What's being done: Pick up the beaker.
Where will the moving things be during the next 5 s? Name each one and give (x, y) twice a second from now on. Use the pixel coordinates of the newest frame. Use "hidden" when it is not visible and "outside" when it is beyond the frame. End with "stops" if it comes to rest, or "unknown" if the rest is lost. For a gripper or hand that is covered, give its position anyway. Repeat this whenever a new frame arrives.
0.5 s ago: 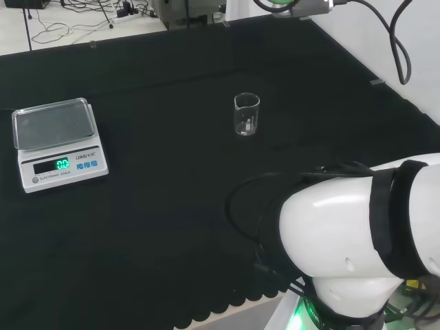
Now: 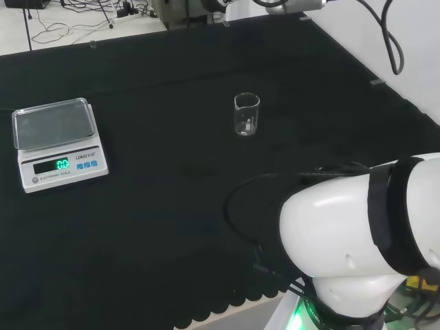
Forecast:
robot's hand: outside outside outside (231, 11) (231, 35) (229, 44) (232, 75) (238, 88) (246, 94) (246, 100) (242, 103)

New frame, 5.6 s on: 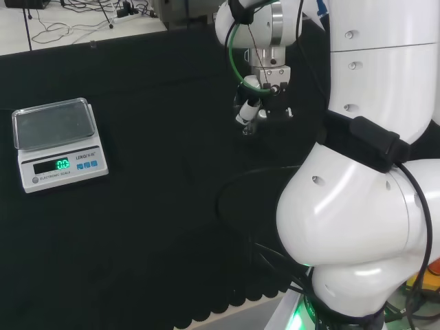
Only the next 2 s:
clear glass beaker: (246, 114) (244, 113) (242, 113) (243, 103) (243, 93)
robot's hand: (243, 112) (247, 115) (239, 114) (238, 106) (241, 93)

